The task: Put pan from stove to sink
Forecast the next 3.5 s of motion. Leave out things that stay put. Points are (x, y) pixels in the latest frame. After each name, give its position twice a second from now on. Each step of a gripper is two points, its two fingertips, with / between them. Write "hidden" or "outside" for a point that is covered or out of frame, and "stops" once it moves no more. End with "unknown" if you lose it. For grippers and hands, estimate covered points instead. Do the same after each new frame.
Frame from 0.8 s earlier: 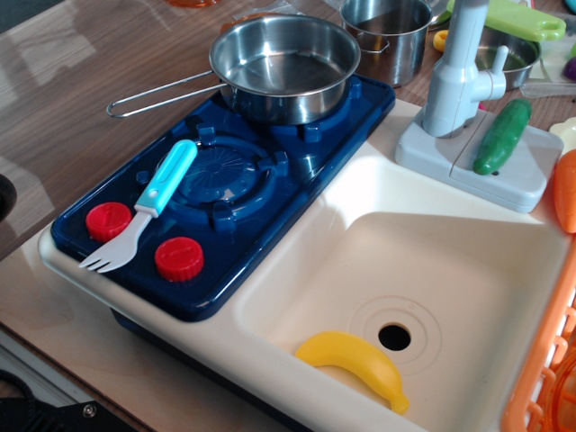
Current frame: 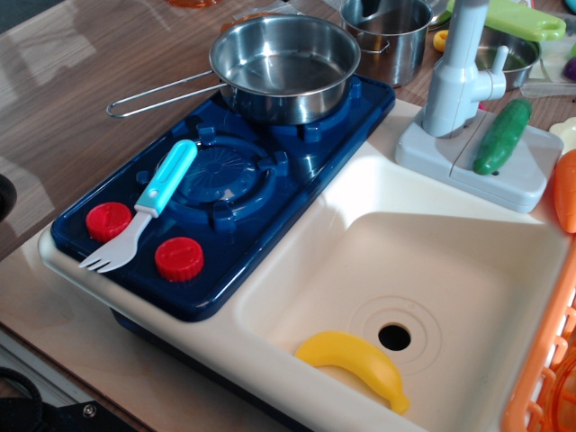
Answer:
steel pan with wire handle: (279, 71) (279, 71) (279, 71) (272, 68) (235, 68) (236, 94) (285, 142) (352, 194)
black robot gripper: outside outside (298, 75)/(380, 79) (315, 90)/(361, 97) (300, 84)/(324, 92) (312, 108)/(334, 115) (368, 158)/(393, 164) (440, 214)/(466, 219)

